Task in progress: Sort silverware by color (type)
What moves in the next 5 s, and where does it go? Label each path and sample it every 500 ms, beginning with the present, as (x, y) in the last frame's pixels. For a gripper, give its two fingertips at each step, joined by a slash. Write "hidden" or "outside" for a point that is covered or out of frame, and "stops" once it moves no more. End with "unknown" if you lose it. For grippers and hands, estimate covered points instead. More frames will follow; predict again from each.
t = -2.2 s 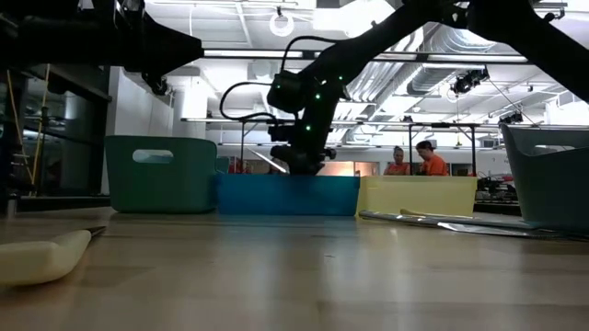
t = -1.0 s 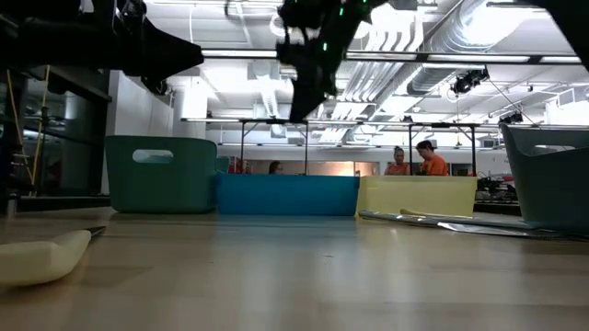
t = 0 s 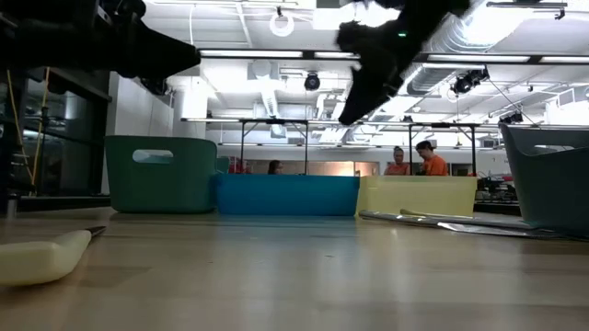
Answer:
cream-handled knife: (48, 256) (48, 256) (48, 256) (48, 256) (48, 256) (48, 256) (48, 256) (48, 256) (59, 255) (102, 242) (103, 198)
robot's left gripper: (200, 58)/(195, 51) (199, 65)/(195, 59) (199, 64)/(196, 58) (197, 61)/(192, 54) (202, 13)/(185, 0) (168, 69)/(107, 58) (142, 182)/(62, 195) (113, 248)/(10, 271) (87, 256)/(29, 268) (92, 259)/(75, 263) (97, 192)/(84, 192)
robot's right gripper: (341, 120)/(344, 121) (317, 33)/(317, 39) (312, 27)/(312, 32) (312, 31)/(312, 37) (312, 32)/(312, 37) (312, 36)/(313, 41) (312, 40)/(313, 45) (313, 44)/(313, 49) stops

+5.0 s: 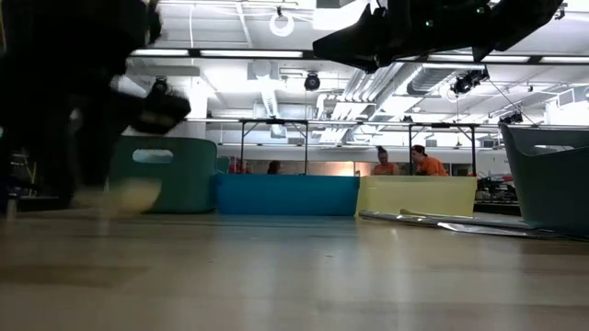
cream-handled knife: (103, 198) (158, 84) (190, 58) (196, 57) (205, 60) (217, 64) (228, 68) (231, 66) (232, 67) (271, 59) (312, 66)
robot's left gripper: (97, 192)/(84, 192) (183, 55)/(177, 54) (205, 37)/(204, 35) (208, 38)/(207, 36) (211, 35)/(210, 32) (226, 50)/(226, 48) (238, 52)/(238, 50) (241, 48)/(241, 46) (241, 55)/(241, 47) (220, 57)/(219, 49) (196, 45)/(193, 35)
robot's right gripper: (313, 46)/(313, 51) (314, 52)/(314, 56) (313, 42)/(313, 47) (312, 39)/(313, 44) (303, 26)/(304, 34) (242, 28)/(249, 41) (234, 22)/(242, 40) (236, 28)/(239, 35) (236, 32)/(239, 38) (265, 62)/(268, 65) (317, 35)/(319, 41)

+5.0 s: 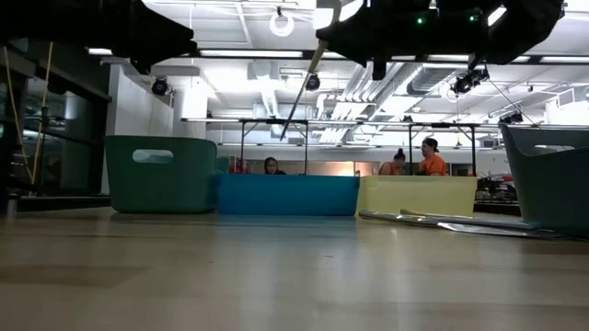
cream-handled knife: (312, 66) (312, 66) (301, 100) (291, 134) (280, 167) (281, 173) hidden hidden hidden hidden hidden
robot's left gripper: (196, 45)/(193, 35) (196, 48)/(193, 39) (196, 45)/(194, 35) (196, 46)/(193, 36) (196, 46)/(193, 36) (196, 46)/(193, 36) (196, 46)/(193, 36) (196, 46)/(193, 36) (196, 51)/(193, 41) (194, 59)/(191, 49) (191, 60)/(188, 50)
robot's right gripper: (317, 35)/(319, 41) (317, 35)/(319, 40) (309, 47)/(312, 51) (277, 89)/(281, 89) (265, 163)/(268, 162) (267, 172)/(271, 171) (266, 172)/(271, 171) (265, 171)/(271, 171) (267, 172)/(272, 170) (267, 159)/(270, 159) (270, 114)/(273, 115)

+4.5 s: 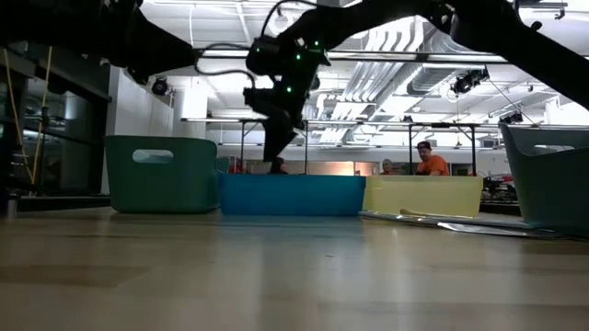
robot's right gripper: (267, 159)/(270, 159) (270, 114)/(273, 115) (296, 120)/(298, 122) (309, 38)/(310, 45) (313, 48)/(315, 53) (313, 48)/(315, 54) (320, 90)/(323, 96) (361, 157)/(367, 158) (409, 179)/(413, 178) (428, 204)/(428, 204) (424, 214)/(424, 214)

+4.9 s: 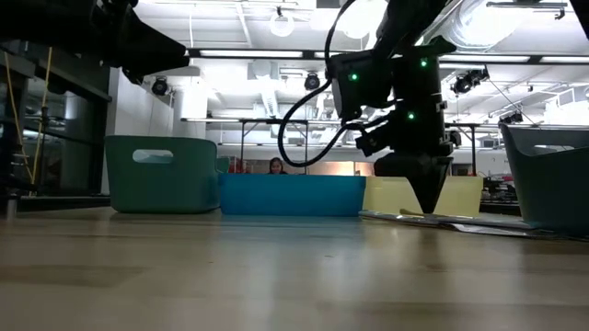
cream-handled knife: (451, 217) (438, 217) (426, 217) (423, 217) (423, 217) (424, 217) (427, 218) (427, 218) (427, 218) (410, 218) (375, 215)
long silver utensil: (440, 221) (427, 222) (414, 222) (411, 222) (411, 222) (411, 222) (411, 222) (407, 222) (407, 222) (405, 222) (399, 222)
silver table knife: (512, 232) (505, 232) (498, 233) (497, 233) (497, 233) (498, 233) (499, 233) (493, 233) stops
robot's right gripper: (428, 212)/(428, 212) (411, 217)/(411, 217) (407, 215)/(407, 215) (373, 191)/(373, 191) (366, 203)/(372, 199) (371, 207)/(380, 205) (369, 216)/(378, 214) (368, 221)/(376, 219) (367, 223)/(372, 221) (342, 219)/(347, 218) (308, 208)/(313, 208)

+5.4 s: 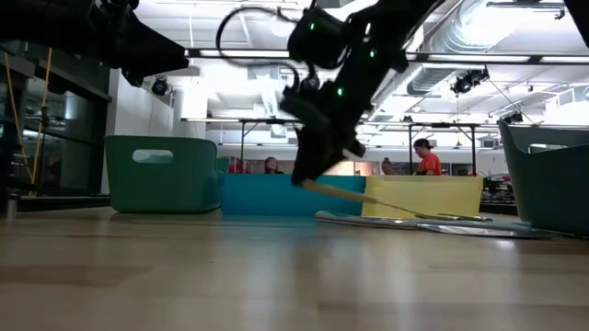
cream-handled knife: (363, 199) (350, 119) (302, 87) (265, 64) (247, 53) (236, 52) (220, 52) (202, 46) (212, 52) (227, 60) (227, 59)
robot's left gripper: (187, 62)/(184, 52) (188, 60)/(185, 50) (198, 65)/(195, 55) (226, 38)/(223, 24) (240, 37)/(239, 23) (252, 35)/(251, 26) (247, 49)/(247, 46) (200, 17)/(199, 12) (219, 24)/(219, 20) (234, 54)/(235, 52) (234, 51)/(235, 49)
robot's right gripper: (294, 180)/(299, 181) (290, 84)/(295, 89) (259, 35)/(263, 41) outside outside outside outside (297, 48)/(306, 54) (327, 28)/(329, 42) (325, 37)/(328, 50) (325, 39)/(328, 53)

